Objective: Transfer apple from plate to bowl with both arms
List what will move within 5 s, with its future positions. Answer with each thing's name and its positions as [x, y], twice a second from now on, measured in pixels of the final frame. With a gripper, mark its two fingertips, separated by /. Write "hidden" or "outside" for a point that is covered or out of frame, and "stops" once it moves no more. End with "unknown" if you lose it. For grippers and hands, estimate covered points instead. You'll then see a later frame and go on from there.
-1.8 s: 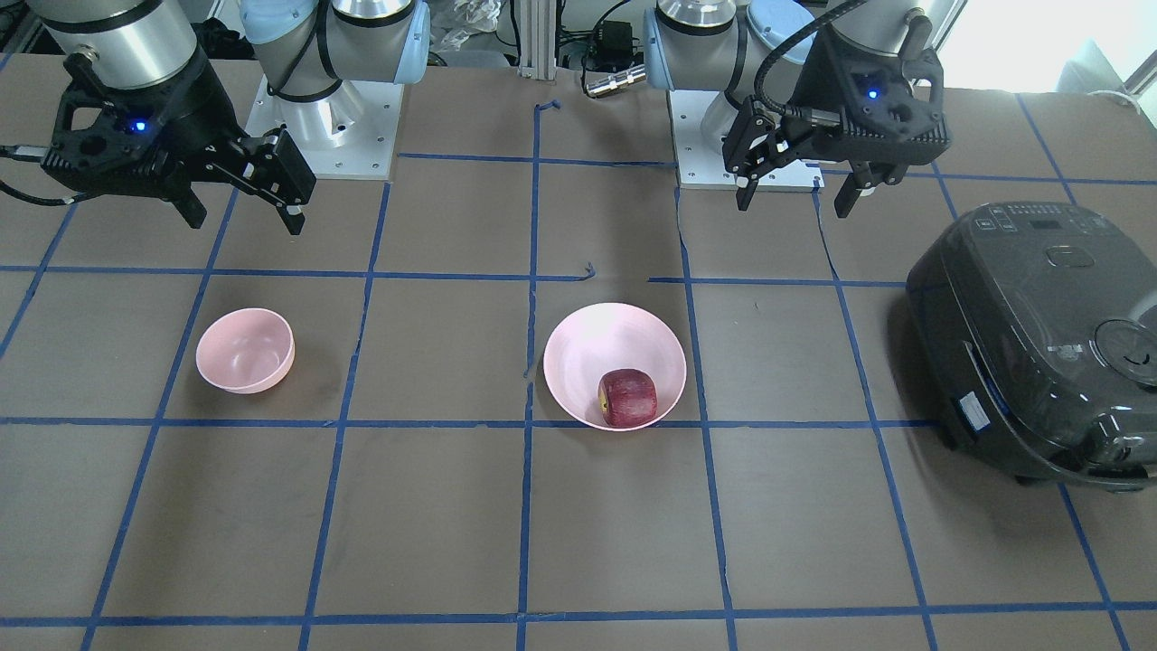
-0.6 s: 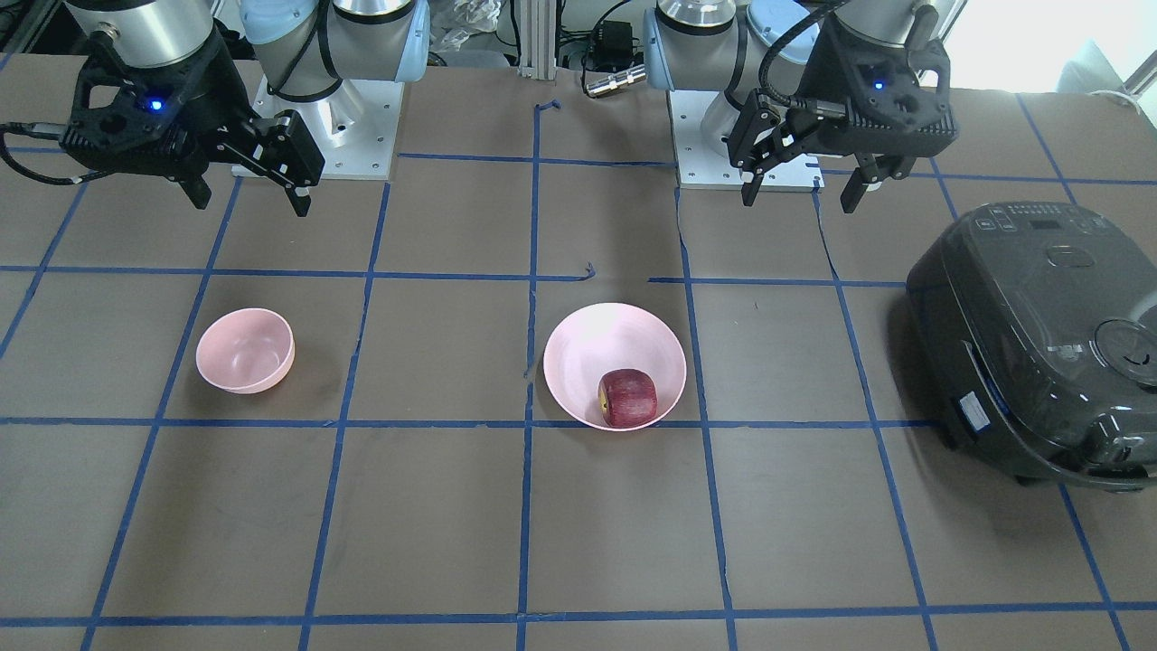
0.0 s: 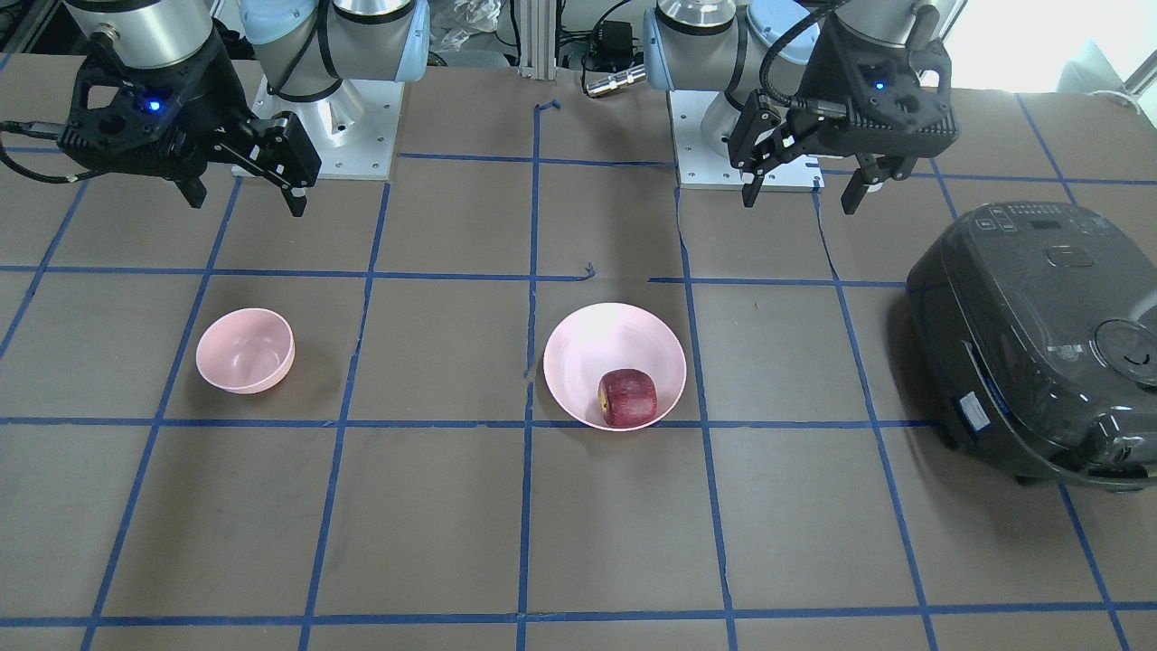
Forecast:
small pink bowl: [244, 351] [244, 351] [244, 351] [244, 351] [244, 351] [244, 351] [244, 351] [244, 351] [244, 351] [261, 354] [279, 358]
robot's left gripper: [838, 209]/[748, 203] [840, 210]/[750, 204] [847, 213]/[757, 208] [848, 218]/[758, 213] [844, 220]/[754, 216] [792, 274]/[709, 278] [697, 335]/[626, 345] [665, 377]/[601, 383] [650, 384]/[592, 388] [646, 387]/[597, 390] [656, 387]/[604, 391]
robot's right gripper: [297, 209]/[205, 201] [299, 209]/[208, 201] [302, 206]/[211, 199] [302, 204]/[211, 197] [300, 205]/[209, 197] [293, 215]/[202, 206] [248, 255]/[159, 254] [221, 310]/[147, 318] [239, 337]/[174, 346] [239, 353]/[188, 359] [220, 358]/[214, 359]

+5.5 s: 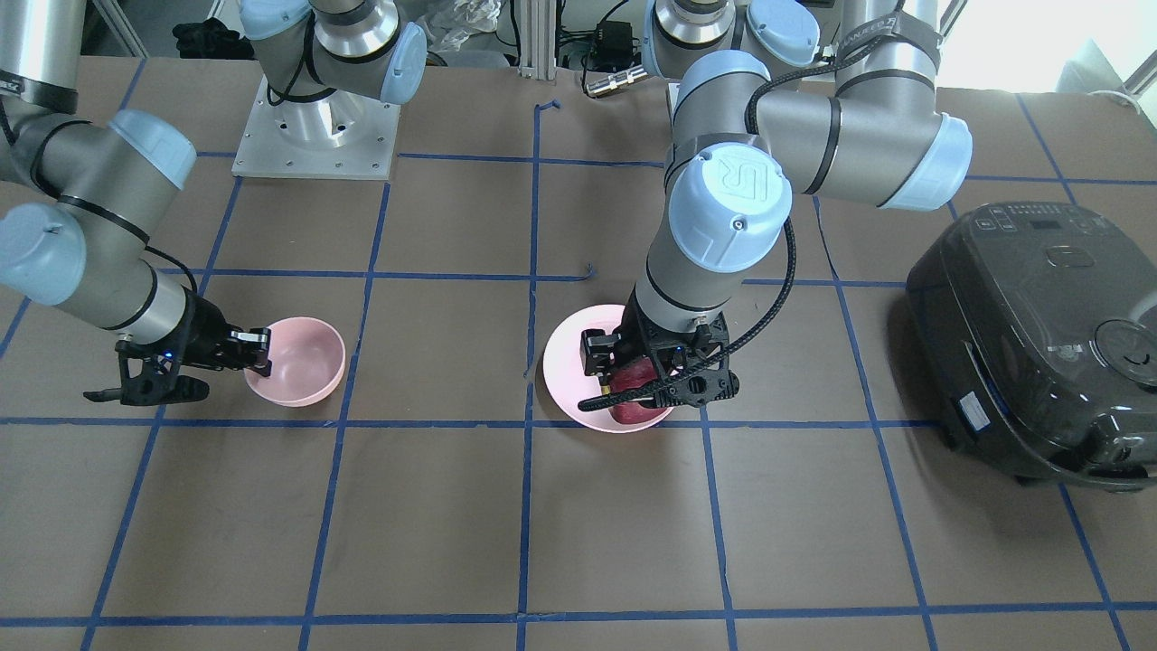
dark red apple: [633, 382] [621, 377] [604, 373] [574, 364] [532, 350] [497, 343] [470, 341] [443, 340] stops
small pink bowl: [296, 362] [413, 349] [449, 343] [458, 342] [449, 345] stops
robot's left gripper: [658, 371]/[604, 378] [639, 363]/[587, 376] [620, 358]/[569, 373] [603, 351]/[553, 366] [568, 335]/[521, 355] [486, 318]/[441, 341] [462, 323]/[419, 345] [471, 331]/[415, 353] [522, 337]/[451, 345] [620, 256]/[534, 244] [744, 224]/[655, 210]
robot's right gripper: [268, 367]/[264, 368] [380, 357]/[376, 357] [421, 340]/[418, 340] [431, 346]/[409, 350] [400, 363]/[335, 370] [311, 338]/[238, 336] [274, 309]/[197, 304] [256, 289]/[174, 282] [232, 268]/[141, 259] [297, 248]/[206, 250] [304, 244]/[213, 246]

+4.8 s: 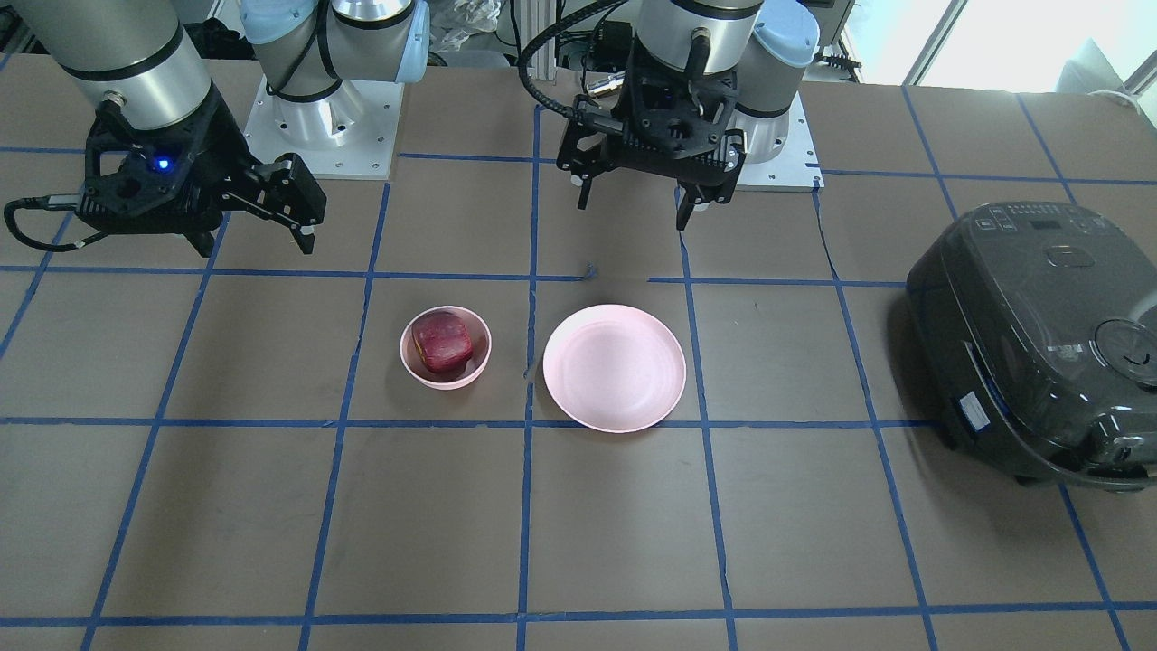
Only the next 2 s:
robot's left gripper: [674, 224]/[585, 207] [802, 224]/[714, 215] [815, 213]/[728, 208] stops
robot's right gripper: [306, 246]/[215, 248] [302, 243]/[211, 245] [291, 240]/[198, 240] [283, 235]/[188, 233] [283, 236]/[187, 234]

